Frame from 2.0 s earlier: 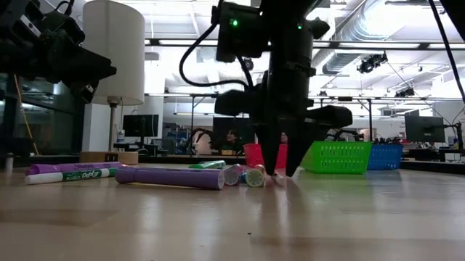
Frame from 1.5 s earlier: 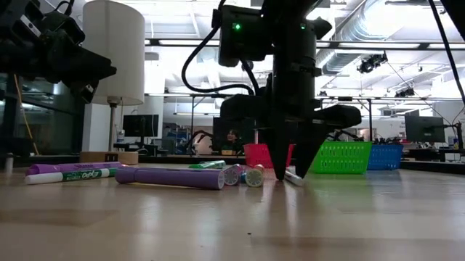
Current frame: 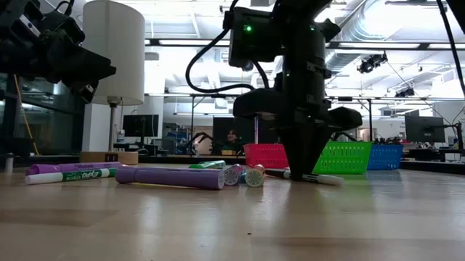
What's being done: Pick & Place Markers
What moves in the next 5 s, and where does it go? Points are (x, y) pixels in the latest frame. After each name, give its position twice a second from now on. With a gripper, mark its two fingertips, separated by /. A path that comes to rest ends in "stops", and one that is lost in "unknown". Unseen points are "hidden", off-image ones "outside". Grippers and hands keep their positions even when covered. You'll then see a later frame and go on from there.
black-capped grey marker: (302, 176) (324, 163) (343, 120) (352, 100) (359, 122) (365, 141) hidden hidden hidden hidden hidden
robot's right gripper: (311, 198)/(313, 198) (328, 171)/(330, 171) (351, 118)/(352, 117) (353, 99)/(354, 98) (369, 126)/(370, 126) (366, 146)/(367, 145) (371, 154)/(373, 152) (369, 153)/(373, 150) (345, 134)/(350, 133) (327, 127)/(333, 128) (304, 116)/(309, 118)

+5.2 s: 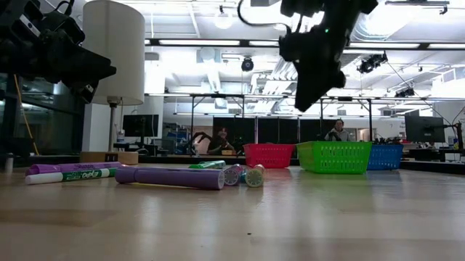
yellow highlighter: (256, 176) (256, 176) (256, 176) (256, 176) (256, 176) (257, 176) (259, 176) (267, 176) (277, 176) (283, 173) (279, 146)
lilac highlighter: (232, 175) (232, 175) (232, 175) (232, 175) (232, 175) (230, 174) (226, 174) stops
robot's right gripper: (296, 109)/(300, 111) (288, 99)/(289, 102) (295, 127)/(286, 126) (263, 136)/(249, 133) (268, 164)/(252, 159) (266, 169)/(250, 163) (263, 182)/(247, 176) (274, 187)/(259, 183) (278, 188)/(271, 187) (275, 187)/(273, 186) (264, 141)/(263, 141)

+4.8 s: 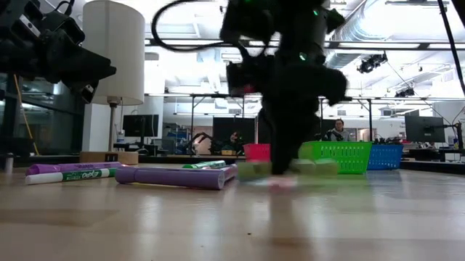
yellow highlighter: (288, 169) (267, 111) (267, 122) (261, 125) (267, 135) hidden hidden hidden hidden hidden hidden
robot's right gripper: (274, 173)/(272, 172) (258, 116)/(258, 115) (261, 125)/(262, 124) (254, 128)/(257, 128) (261, 137)/(264, 137) (262, 140)/(265, 140) (262, 140)/(265, 140) (259, 140)/(266, 140) (256, 139)/(264, 141) (252, 138)/(258, 140) (241, 136)/(239, 135)

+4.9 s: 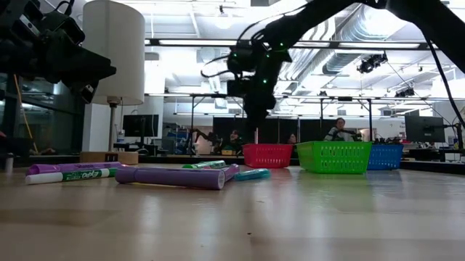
teal highlighter: (213, 165) (213, 165) (213, 165) (213, 165) (213, 165) (213, 165) (215, 165) (220, 166) (227, 166) (231, 166) (231, 166)
robot's right gripper: (245, 137)/(245, 137) (219, 128)/(213, 125) (222, 134)/(215, 130) (227, 150)/(218, 146) (222, 156)/(213, 151) (222, 165)/(205, 156) (220, 176)/(205, 171) (233, 179)/(221, 178) (233, 180)/(229, 179) (226, 179)/(227, 179) (222, 176)/(222, 176)

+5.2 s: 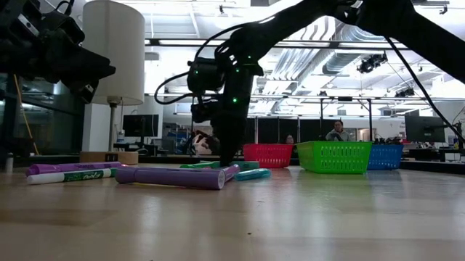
teal highlighter: (232, 166) (237, 137) (251, 127) (264, 132) (266, 134) hidden hidden hidden hidden hidden hidden
robot's right gripper: (222, 169)/(223, 169) (228, 135)/(229, 135) (245, 130)/(247, 130) (258, 133)/(261, 134) (267, 149)/(270, 149) (262, 151)/(267, 152) (260, 150)/(270, 152) (256, 135)/(263, 137) (239, 129)/(246, 132) (221, 122)/(216, 122) (179, 101)/(170, 97)

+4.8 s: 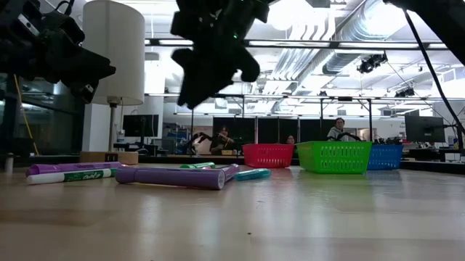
green highlighter: (198, 167) (198, 167) (198, 167) (198, 167) (198, 167) (207, 167) (210, 167) (210, 167) (220, 149) (237, 120) (251, 112)
lilac highlighter: (222, 174) (222, 174) (222, 174) (222, 174) (222, 174) (230, 174) (234, 174) (237, 174) stops
robot's right gripper: (186, 106)/(178, 103) (184, 115)/(173, 110) (206, 158)/(191, 152) (199, 160)/(184, 152) (201, 173)/(186, 166) (222, 179)/(210, 176) (223, 179)/(221, 179) (222, 179)/(222, 178) (225, 174)/(225, 173) (240, 123)/(241, 122) (257, 119)/(259, 119)

